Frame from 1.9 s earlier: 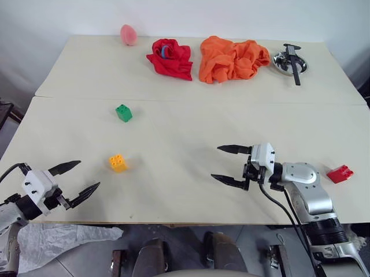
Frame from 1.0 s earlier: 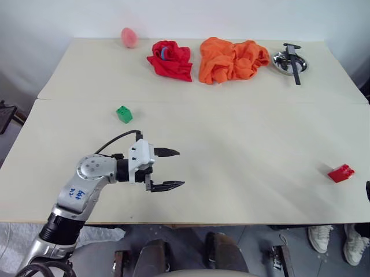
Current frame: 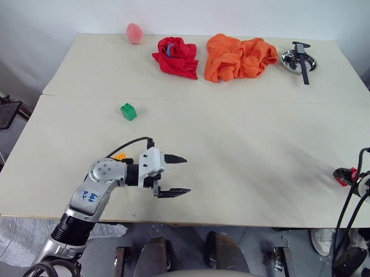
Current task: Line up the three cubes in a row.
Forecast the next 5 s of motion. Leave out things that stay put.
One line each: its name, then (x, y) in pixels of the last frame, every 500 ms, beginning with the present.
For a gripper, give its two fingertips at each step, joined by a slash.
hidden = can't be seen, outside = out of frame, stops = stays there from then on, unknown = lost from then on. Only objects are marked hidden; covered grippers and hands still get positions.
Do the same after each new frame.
red toy block: (346, 177) (305, 165) (264, 153) (229, 143) (229, 143) (228, 143) (228, 143) (228, 143) (227, 143) (232, 144) (232, 144)
green toy block: (128, 112) (125, 112) (122, 113) (119, 114) (120, 113) (120, 113) (120, 113) (120, 113) (119, 114) (124, 112) (125, 111)
yellow toy block: (121, 162) (119, 163) (117, 164) (114, 166) (115, 165) (115, 165) (115, 165) (115, 165) (114, 165) (118, 163) (119, 163)
left gripper: (187, 161)/(191, 190) (170, 157)/(176, 186) (153, 154)/(161, 182) (133, 154)/(143, 181) (100, 165)/(116, 186) (68, 177)/(89, 191) (80, 169)/(99, 185) (104, 155)/(118, 174) (98, 143)/(114, 160) (92, 109)/(114, 119) (108, 102)/(127, 113)
right gripper: (336, 170)/(334, 175) (298, 158)/(296, 166) (260, 147)/(258, 158) (228, 136)/(225, 151) (233, 135)/(230, 155) (239, 134)/(234, 159) (237, 145)/(235, 174) (233, 157)/(235, 188) (234, 158)/(236, 188) (233, 147)/(232, 177) (235, 128)/(228, 155)

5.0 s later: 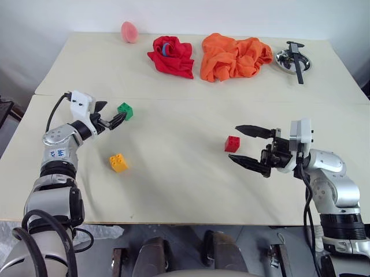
green toy block: (125, 111) (127, 112) (151, 114) (183, 129) (197, 143) (193, 140) (190, 140) (195, 140) (190, 140) (192, 140) (193, 140)
yellow toy block: (119, 163) (117, 163) (118, 163) (119, 163) hidden hidden (112, 166) (118, 163) (112, 167) (118, 163) (150, 141)
left gripper: (108, 102)/(127, 113) (120, 107)/(137, 119) (147, 110)/(156, 122) (182, 124)/(184, 137) (195, 136)/(196, 150) (179, 125)/(180, 149) (109, 123)/(119, 148) (70, 164)/(88, 182) (112, 152)/(120, 172) (120, 157)/(125, 169) (154, 134)/(156, 146)
right gripper: (235, 128)/(228, 155) (238, 131)/(229, 157) (246, 133)/(236, 159) (263, 135)/(251, 160) (270, 140)/(256, 164) (257, 139)/(246, 164) (226, 135)/(222, 165) (207, 142)/(209, 176) (221, 145)/(220, 177) (234, 146)/(229, 176) (247, 145)/(237, 173)

